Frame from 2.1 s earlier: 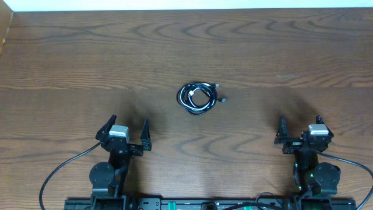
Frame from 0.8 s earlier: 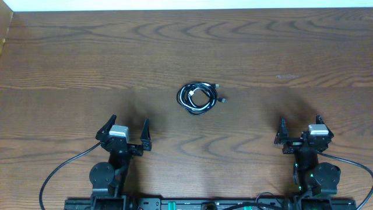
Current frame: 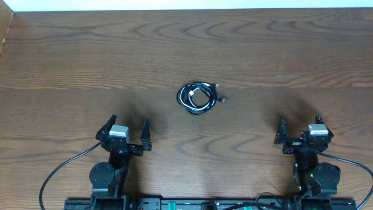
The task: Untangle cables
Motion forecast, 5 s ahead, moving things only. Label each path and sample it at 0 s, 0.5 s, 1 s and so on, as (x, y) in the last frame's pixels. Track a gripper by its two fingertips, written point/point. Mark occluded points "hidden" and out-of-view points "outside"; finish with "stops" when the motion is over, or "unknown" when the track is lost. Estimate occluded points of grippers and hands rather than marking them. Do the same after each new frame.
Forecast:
robot's left gripper: (117, 116)/(148, 121) (117, 115)/(148, 120) (117, 98)/(148, 103) (118, 80)/(149, 85) (128, 65)/(158, 69) (150, 75)/(175, 77) (168, 85)/(186, 88) (166, 88)/(185, 88) (166, 90)/(184, 90) (170, 95)/(186, 94) (181, 100)/(184, 100)
robot's right gripper: (281, 117)/(315, 116) (281, 116)/(315, 114) (282, 111)/(318, 108) (279, 86)/(313, 80) (269, 62)/(299, 55) (260, 58)/(287, 50) (255, 61)/(277, 53) (248, 65)/(268, 58) (245, 66)/(264, 59) stops

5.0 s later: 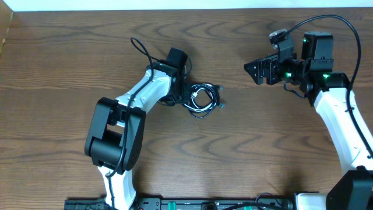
white cable: (200, 99) (199, 97) (196, 84) (210, 73) (212, 66) (210, 69) (209, 74) (196, 87) (194, 90) stops
short black cable: (201, 100) (199, 98) (193, 86) (207, 78) (211, 72) (208, 77) (207, 86) (202, 89) (200, 91) stops
long black cable: (202, 100) (200, 98) (194, 85) (209, 76) (214, 70) (212, 73) (212, 81) (203, 88) (201, 90) stops
robot's left gripper: (181, 100)/(185, 100) (183, 100)/(184, 100) (194, 70)/(195, 70) (205, 55)/(206, 55) (215, 45)/(215, 45) (215, 46)/(216, 45) (219, 35)/(220, 34) (194, 69)/(202, 66) (203, 82)/(217, 83) (196, 77)/(211, 80) (194, 85)/(209, 88)
robot's right gripper: (245, 66)/(264, 59) (244, 66)/(264, 59) (244, 66)/(262, 60) (233, 69)/(246, 65) (223, 68)/(230, 66) (211, 71)/(212, 71) (219, 80)/(219, 80) (220, 85)/(231, 87) (247, 72)/(261, 75) (249, 72)/(266, 75) (249, 72)/(267, 75)

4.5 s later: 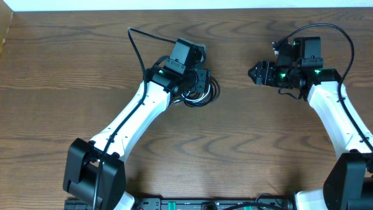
white cable: (193, 92) (191, 90) (190, 89) (188, 88) (185, 86) (191, 89) (205, 95) (203, 97) (201, 97) (216, 92) (213, 90)
short black cable: (200, 92) (198, 92) (197, 92) (195, 91) (192, 89) (197, 88) (209, 89) (207, 90) (205, 90) (198, 92) (193, 94)
long black cable: (201, 92) (199, 91) (198, 90) (194, 88) (189, 84) (198, 84) (217, 87) (214, 87) (212, 87) (237, 89) (247, 86)
robot's left gripper: (196, 77)/(211, 80) (194, 85)/(209, 88) (199, 89)/(213, 94) (203, 97)/(216, 102) (205, 101)/(216, 105) (212, 102)/(212, 102) (213, 74)/(214, 74) (213, 70)/(214, 70) (213, 70)/(214, 70) (187, 72)/(188, 72) (175, 74)/(176, 73)
robot's right gripper: (249, 72)/(266, 75) (249, 72)/(267, 75) (250, 72)/(267, 75) (250, 72)/(267, 75) (250, 72)/(267, 75) (250, 72)/(268, 75) (245, 67)/(261, 69) (223, 72)/(237, 72) (213, 78)/(224, 80) (275, 89)/(275, 89) (289, 84)/(289, 84)

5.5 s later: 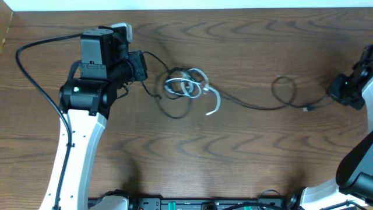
white cable: (193, 87) (188, 88) (195, 88) (211, 88) (229, 88) (235, 85) (233, 80) (228, 77) (227, 77) (227, 77) (230, 73)
short black cable: (167, 86) (167, 89) (176, 89) (182, 87) (188, 84) (185, 85) (175, 87) (181, 102) (184, 106) stops
long black cable: (249, 94) (242, 96) (241, 97) (256, 102) (271, 107) (277, 109) (277, 108) (273, 106) (272, 105) (272, 105) (273, 102)
robot's left gripper: (142, 57)/(143, 57) (163, 61)/(164, 61) (180, 59)/(182, 59) (181, 59)/(182, 59) (162, 58)/(163, 58) (142, 72)/(143, 72) (115, 71)/(116, 70) (146, 65)/(156, 63) (158, 70)/(171, 68) (163, 69)/(176, 67) (168, 68)/(181, 67)
robot's right gripper: (339, 97)/(339, 97) (267, 63)/(285, 64) (206, 67)/(221, 58) (197, 74)/(200, 74) (258, 78)/(258, 78) (272, 84)/(272, 84) (282, 83)/(285, 84) (250, 58)/(265, 59) (226, 64)/(242, 67) (224, 69)/(239, 73) (226, 69)/(226, 69)

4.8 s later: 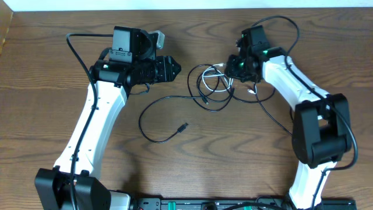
white cable: (227, 77) (233, 67) (240, 62) (240, 62) (240, 62) (241, 61) (241, 61) (241, 60) (237, 57) (235, 57) (234, 58)
short black cable: (184, 106) (189, 105) (194, 104) (194, 104) (194, 104) (194, 104) (194, 104) (193, 104) (185, 107) (176, 109) (166, 111)
long black cable: (272, 105) (276, 98) (278, 95) (277, 96) (277, 96) (277, 96) (277, 96) (277, 97) (276, 97) (274, 97) (271, 97)
robot's left gripper: (167, 68)/(180, 68) (168, 68)/(181, 67) (172, 67)/(188, 66) (205, 80)/(218, 83) (213, 74)/(224, 79) (216, 73)/(225, 78) (226, 75)/(234, 80) (227, 79)/(231, 82) (219, 80)/(220, 80) (210, 75)/(211, 76) (188, 74)/(189, 75)
robot's right gripper: (226, 71)/(229, 72) (228, 26)/(228, 26) (239, 13)/(239, 13) (240, 19)/(240, 19) (241, 22)/(241, 22) (241, 24)/(241, 24) (241, 25)/(241, 25) (241, 26)/(241, 26) (244, 27)/(244, 27) (248, 32)/(248, 32) (292, 39)/(292, 39)

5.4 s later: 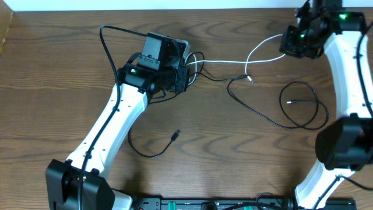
white cable: (234, 59) (231, 62) (230, 66) (230, 74) (250, 86) (245, 88) stops
short black cable: (158, 113) (159, 114) (160, 117) (160, 122) (157, 128) (167, 123) stops
robot's left gripper: (186, 75)/(188, 76) (186, 79)/(188, 79) (187, 83)/(188, 83) (185, 90)/(187, 89) (179, 96)/(187, 96) (177, 95)/(187, 95) (177, 94)/(188, 95) (177, 94)/(188, 95) (177, 94)/(188, 95) (178, 92)/(188, 92) (179, 89)/(189, 89)
robot's right gripper: (281, 50)/(281, 50) (276, 53)/(276, 53) (274, 56)/(274, 56) (275, 65)/(275, 65) (319, 73)/(319, 73) (303, 64)/(326, 73) (268, 53)/(290, 54) (243, 59)/(263, 54) (242, 61)/(262, 56) (237, 67)/(255, 58) (232, 76)/(247, 66)

